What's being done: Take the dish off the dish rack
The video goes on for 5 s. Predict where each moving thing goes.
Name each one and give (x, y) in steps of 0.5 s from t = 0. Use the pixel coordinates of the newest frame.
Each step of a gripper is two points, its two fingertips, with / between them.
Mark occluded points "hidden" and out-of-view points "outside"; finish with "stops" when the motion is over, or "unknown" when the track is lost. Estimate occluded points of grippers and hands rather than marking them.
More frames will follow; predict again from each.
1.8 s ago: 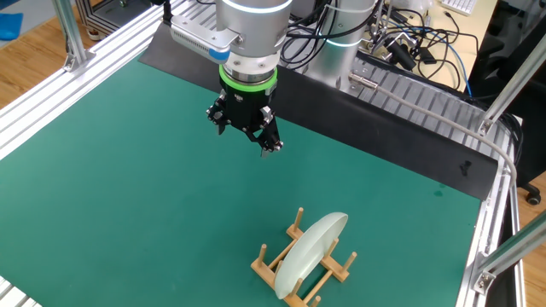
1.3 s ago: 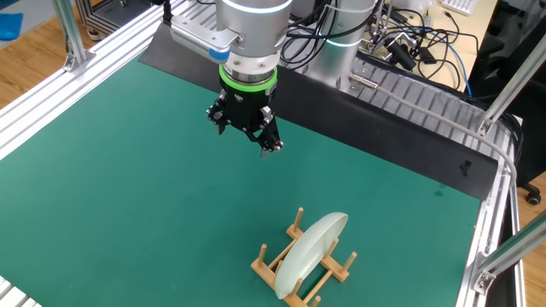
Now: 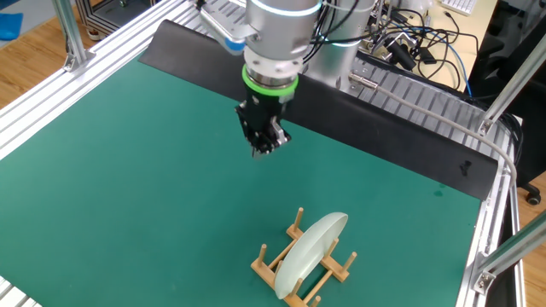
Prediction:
gripper: (258, 157)/(255, 154) (267, 168)/(267, 168) (277, 174)/(277, 174) (278, 172)/(278, 172) (277, 173)/(277, 173) (278, 173)/(278, 173) (278, 172)/(278, 172) (287, 179)/(283, 176) (318, 188)/(310, 182) (341, 197)/(327, 184) (356, 214)/(333, 190)

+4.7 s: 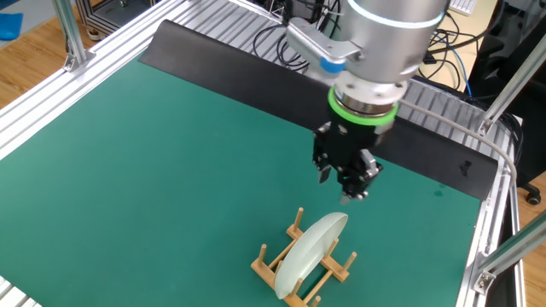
pale green dish: (311, 255) (311, 255) (311, 255) (312, 257) (313, 259) (315, 261) (330, 266) (336, 262) (336, 254) (336, 245) (334, 236)
wooden dish rack: (302, 267) (302, 267) (302, 267) (304, 269) (306, 272) (309, 275) (337, 296) (349, 305) stops
gripper: (344, 199)/(329, 184) (354, 216)/(331, 192) (344, 228)/(321, 203) (345, 236)/(322, 212) (345, 245)/(323, 221) (339, 241)/(326, 227) (335, 234)/(329, 227) (333, 231)/(331, 229) (333, 222)/(330, 219) (332, 208)/(329, 206) (329, 194)/(326, 192)

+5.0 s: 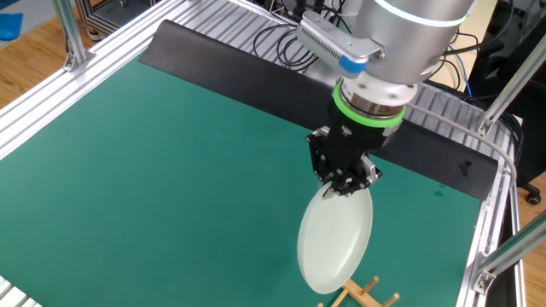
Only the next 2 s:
pale green dish: (334, 236) (311, 227) (293, 240) (293, 248) (293, 249)
gripper: (328, 195)/(325, 192) (304, 188)/(301, 185) (290, 183)/(282, 177) (294, 187)/(277, 176) (286, 183)/(286, 183)

